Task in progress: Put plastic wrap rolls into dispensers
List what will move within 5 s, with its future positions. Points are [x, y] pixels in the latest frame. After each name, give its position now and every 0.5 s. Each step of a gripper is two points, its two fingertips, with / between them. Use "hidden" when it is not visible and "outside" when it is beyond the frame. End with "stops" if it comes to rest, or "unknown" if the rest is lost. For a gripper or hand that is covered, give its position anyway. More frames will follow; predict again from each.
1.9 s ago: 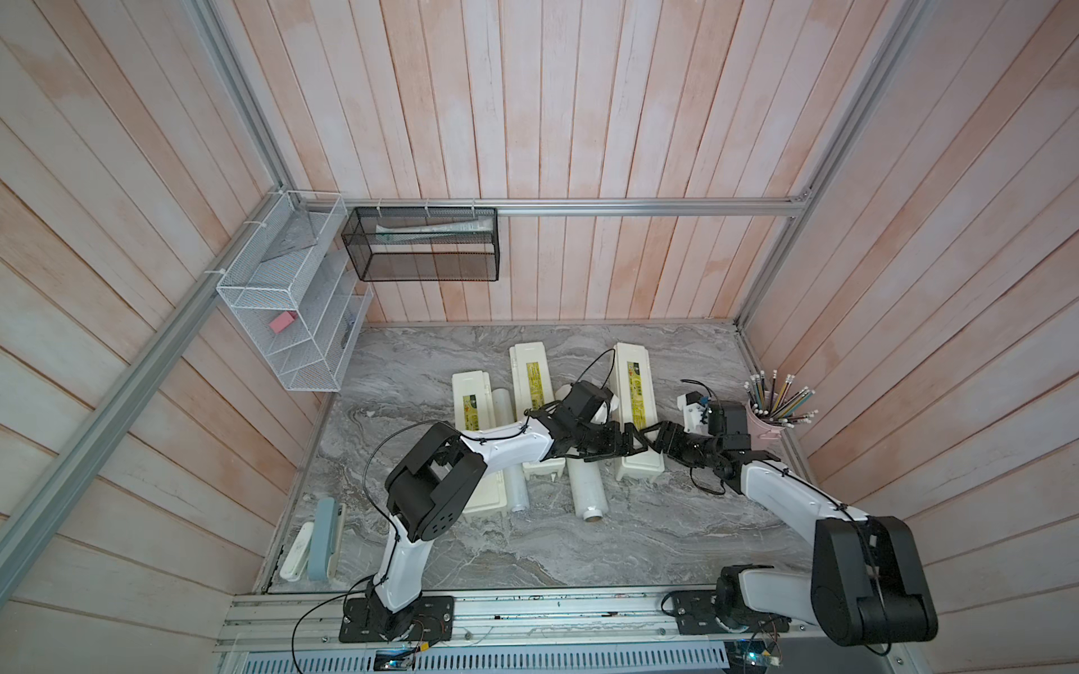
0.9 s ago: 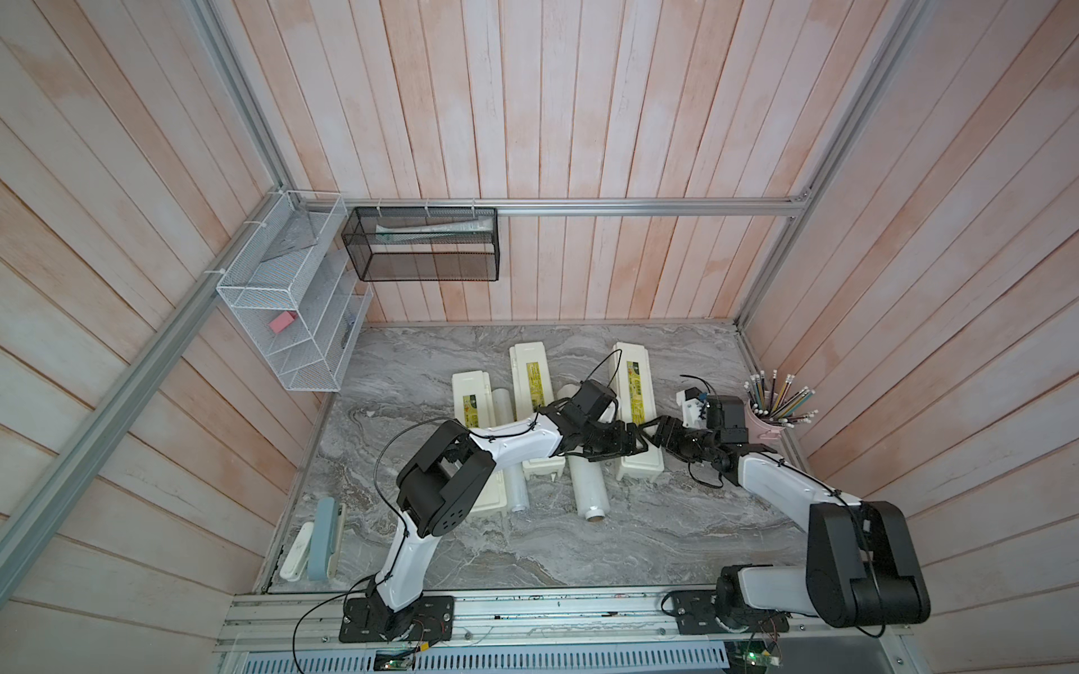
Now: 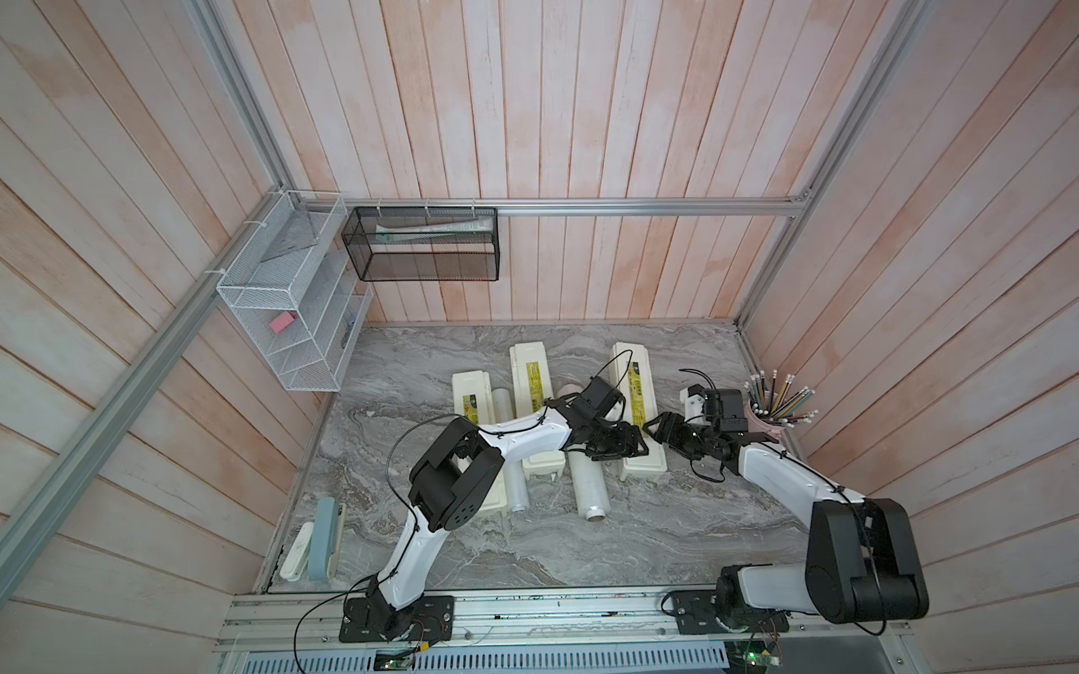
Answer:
robot's left gripper: [619, 459]/[645, 457] [615, 453]/[648, 451] [598, 426]/[630, 421] [593, 398]/[621, 390] [608, 395]/[635, 386] [610, 395]/[632, 384] [612, 388]/[627, 376] [609, 387]/[626, 373] [621, 363]/[644, 350] [599, 386]/[626, 376] [582, 411]/[611, 401]
robot's right gripper: [645, 427]/[664, 438] [651, 419]/[673, 432] [657, 392]/[679, 405] [651, 376]/[670, 388] [643, 375]/[659, 386] [634, 373]/[650, 383] [631, 368]/[643, 376] [627, 365]/[644, 375] [642, 360]/[670, 369] [627, 395]/[659, 399] [621, 405]/[653, 406]

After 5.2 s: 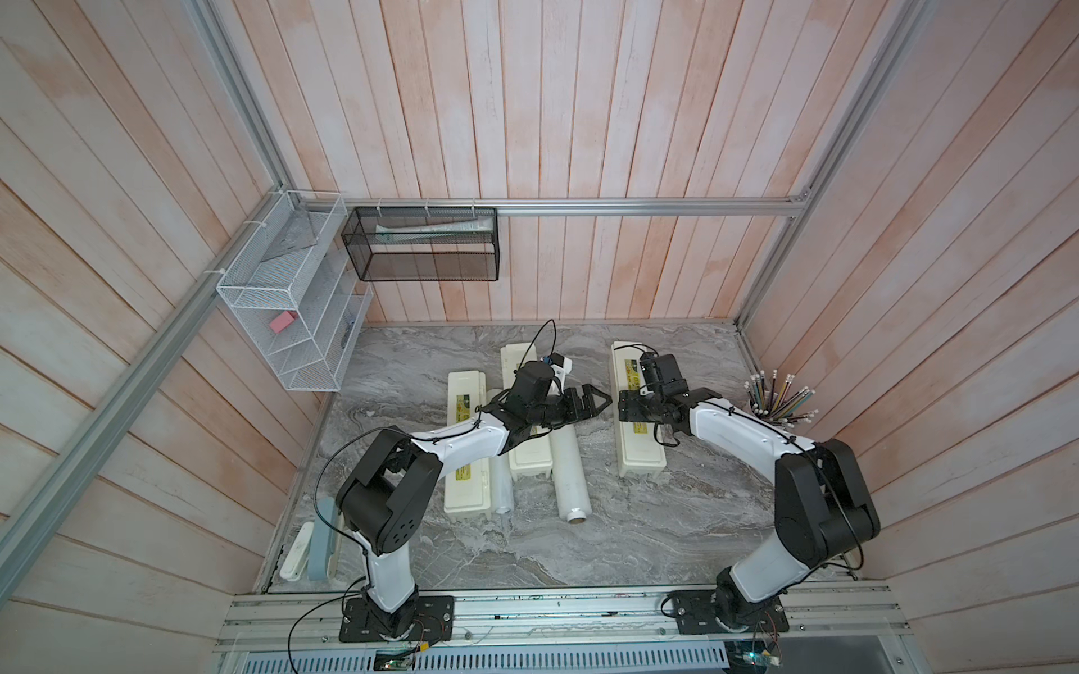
cream dispenser with hinged lid: [637, 408] [637, 408] [639, 408] [640, 408] [641, 408] [642, 408] [644, 408] [656, 408] stops
robot's left gripper: [583, 410]/[611, 400] [592, 398]/[618, 388] [608, 387]/[632, 375] [618, 384]/[638, 369] [625, 385]/[646, 369] [631, 389]/[653, 372] [646, 390]/[667, 371] [662, 395]/[683, 378] [652, 394]/[678, 381] [588, 366]/[619, 357] [545, 398]/[575, 389]
robot's right gripper: [620, 405]/[651, 406] [621, 405]/[650, 406] [625, 403]/[651, 406] [627, 401]/[651, 404] [630, 401]/[654, 406] [631, 400]/[655, 405] [652, 392]/[685, 402] [672, 401]/[707, 413] [654, 408]/[686, 414] [635, 416]/[665, 419] [626, 406]/[653, 408]

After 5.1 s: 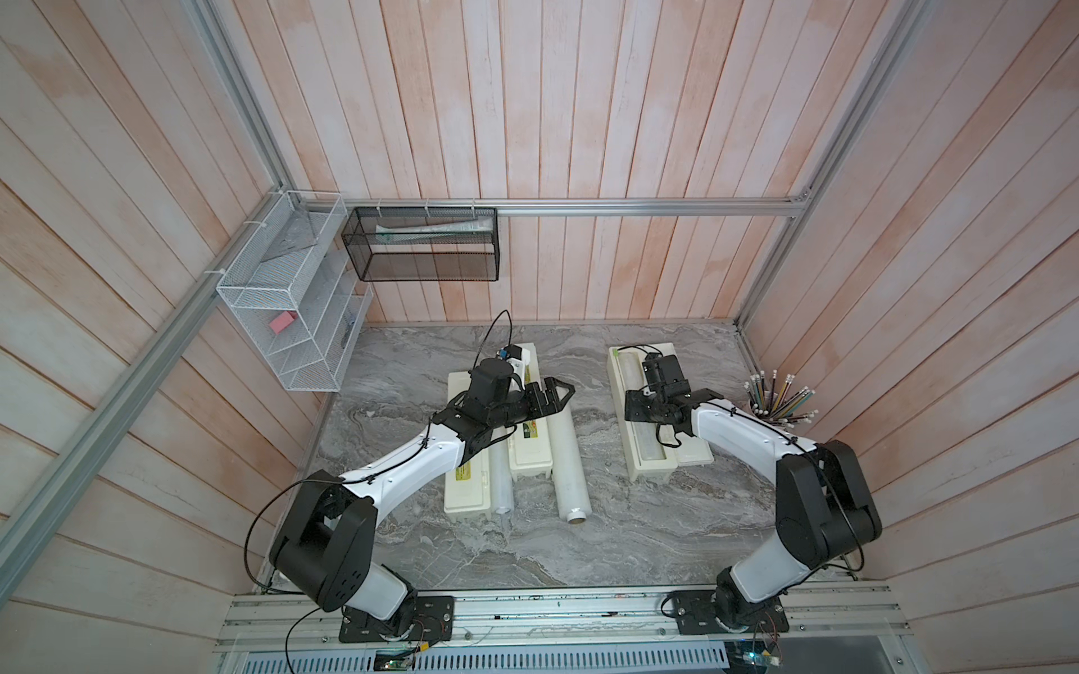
cream dispenser with hinged lid: [659, 409] [659, 409] [664, 402] [669, 393] [677, 389] [685, 384] stops
thick plastic wrap roll: [565, 453] [565, 453] [565, 453] [565, 453] [565, 453] [565, 453] [565, 454] [574, 454] [607, 447] [621, 425] [630, 402]
robot's left gripper: [543, 399]/[573, 389] [540, 398]/[569, 388] [539, 397]/[568, 387] [532, 399]/[561, 388] [526, 402]/[557, 391] [520, 399]/[551, 388] [505, 397]/[537, 385] [511, 401]/[542, 389] [523, 409]/[554, 398] [519, 407]/[552, 397] [514, 407]/[547, 396]
robot's right gripper: [626, 405]/[653, 406] [621, 402]/[646, 402] [626, 391]/[649, 390] [634, 377]/[656, 375] [655, 360]/[683, 358] [606, 368]/[643, 365] [558, 422]/[592, 419] [556, 436]/[588, 433] [584, 444]/[615, 442] [608, 424]/[634, 427] [617, 394]/[643, 397]

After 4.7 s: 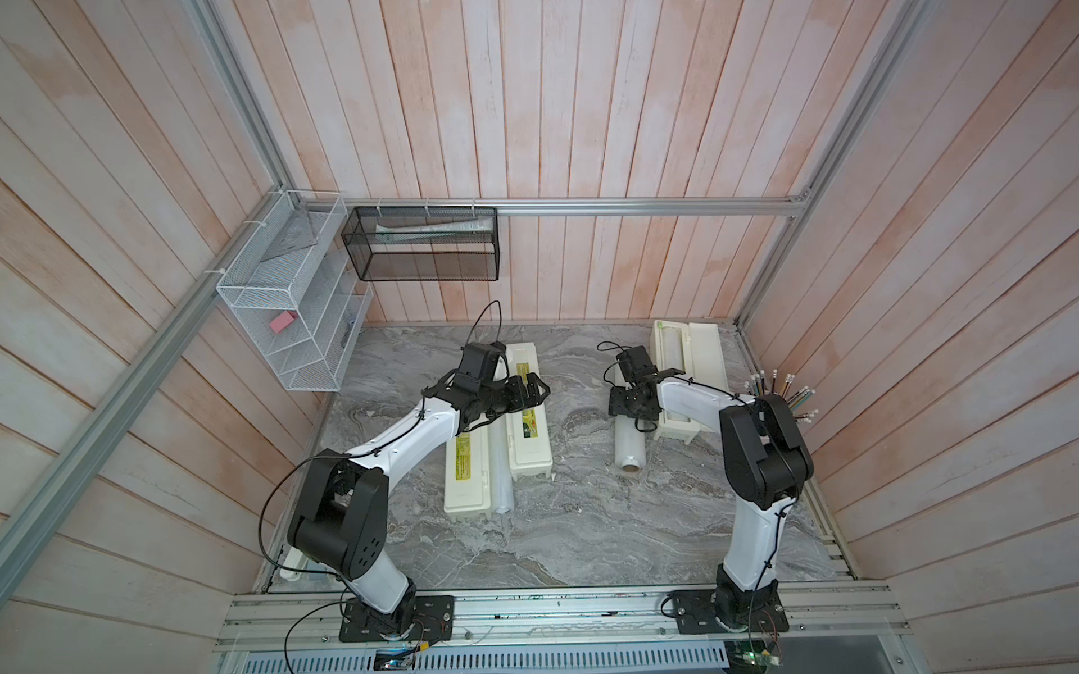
cream dispenser base: [526, 409] [526, 409] [526, 409] [526, 409] [526, 409] [536, 411] [561, 412] [590, 411] [593, 422] [596, 427] [596, 406]
cream dispenser lid with yellow label: [526, 406] [526, 406] [526, 406] [526, 406] [526, 406] [536, 408] [561, 409] [590, 408] [594, 419] [597, 424] [599, 402]
robot's left gripper: [516, 402]/[549, 391] [511, 407]/[544, 396] [491, 397]/[522, 383] [463, 415]/[494, 398] [462, 425]/[493, 407] [463, 427]/[494, 409] [491, 420]/[523, 409] [511, 418]/[543, 411] [514, 421]/[547, 414] [520, 424]/[552, 418] [549, 433]/[586, 441]
robot's right gripper: [614, 407]/[640, 410] [615, 384]/[649, 388] [579, 372]/[616, 373] [519, 385]/[556, 384] [504, 400]/[541, 395] [507, 402]/[541, 398] [559, 397]/[592, 397] [570, 402]/[608, 402] [571, 420]/[609, 421] [575, 424]/[612, 425] [575, 390]/[609, 393]

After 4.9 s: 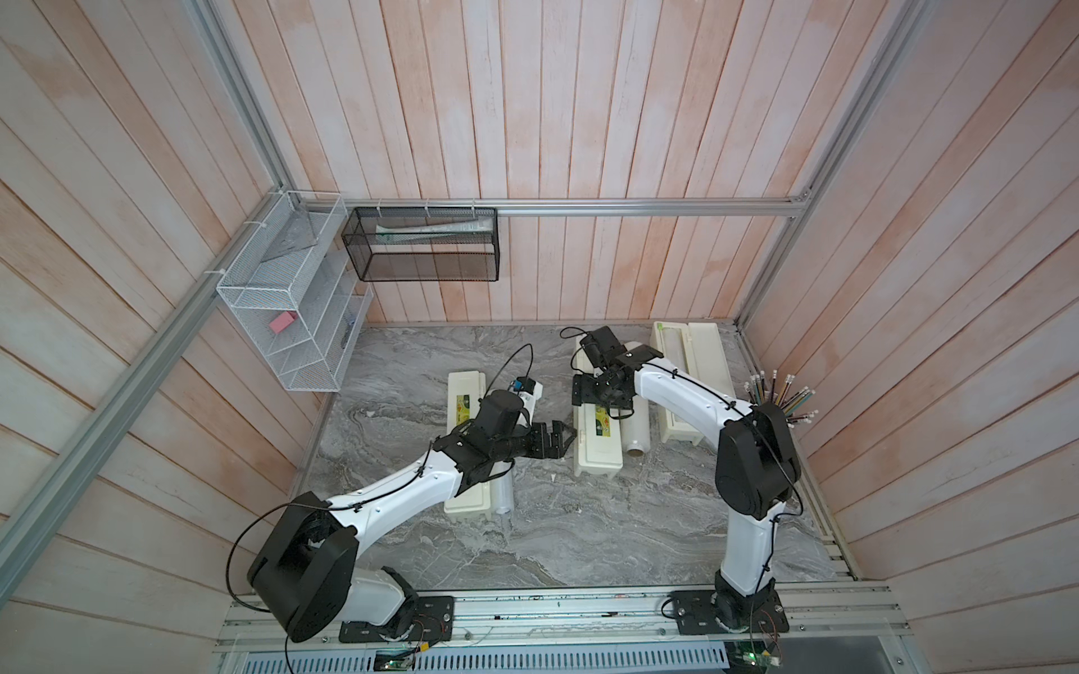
cream dispenser base: [597, 409] [594, 392] [592, 377] [592, 386] [597, 384] [602, 380] [601, 378] [598, 382] stops
cream dispenser lid with yellow label: [599, 406] [601, 386] [604, 372] [606, 380] [610, 377] [616, 375] [617, 373] [615, 378] stops
robot's left gripper: [541, 431]/[576, 433] [557, 441]/[595, 465] [563, 422]/[601, 449] [573, 423]/[607, 452] [577, 429]/[611, 455] [578, 436]/[611, 461] [584, 436]/[617, 460] [583, 428]/[617, 450] [583, 427]/[613, 447] stops
robot's right gripper: [576, 398]/[610, 401] [579, 373]/[610, 381] [579, 363]/[608, 375] [579, 370]/[607, 382] [584, 369]/[612, 381] [590, 365]/[618, 378] [592, 360]/[620, 374] [589, 368]/[616, 382] [586, 370]/[612, 385] [584, 371]/[612, 386] [579, 386]/[609, 399]

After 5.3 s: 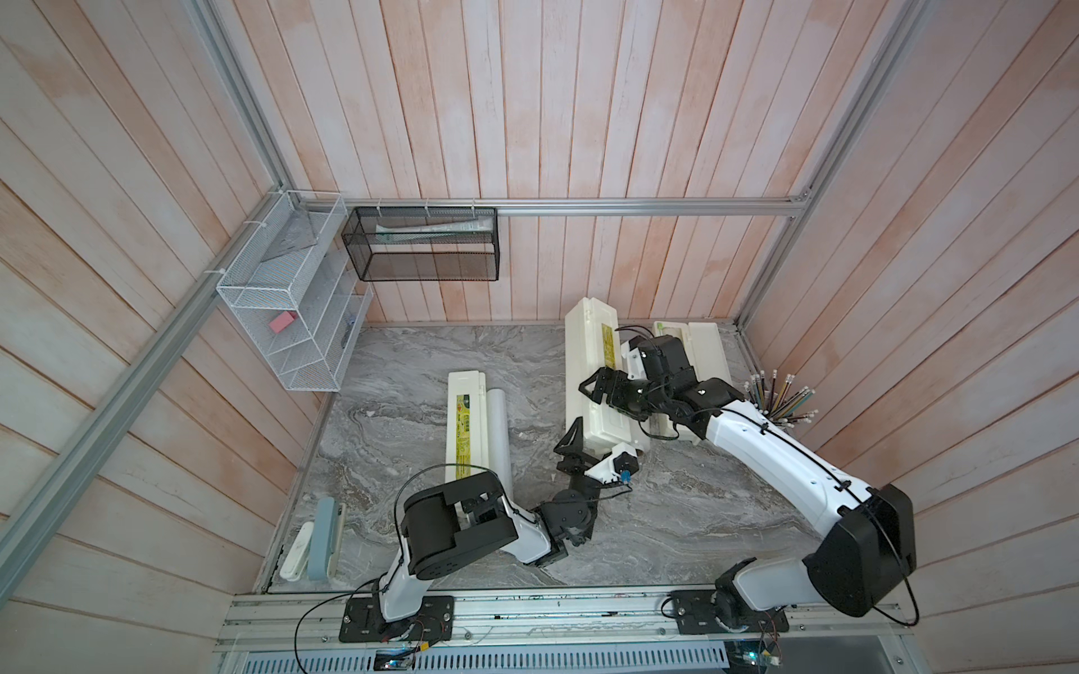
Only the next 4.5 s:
cream dispenser base: [592, 379] [595, 379] [575, 388] [569, 394] [563, 401] [559, 407] stops
cream dispenser lid with yellow label: [609, 374] [615, 372] [617, 359] [616, 370] [615, 381] [611, 389] [603, 393] stops
robot's left gripper: [580, 418]/[612, 435] [578, 416]/[612, 434] [566, 421]/[598, 438] [557, 429]/[594, 443] [538, 421]/[576, 429] [539, 434]/[577, 436] [534, 448]/[576, 449] [525, 434]/[565, 433] [527, 398]/[562, 399] [533, 406]/[563, 408]
robot's right gripper: [580, 389]/[609, 402] [587, 383]/[616, 397] [596, 371]/[622, 386] [598, 376]/[626, 389] [593, 389]/[621, 401] [590, 396]/[619, 407] [583, 388]/[618, 395] [592, 388]/[628, 393] [624, 392]/[654, 397] [622, 401]/[649, 406]

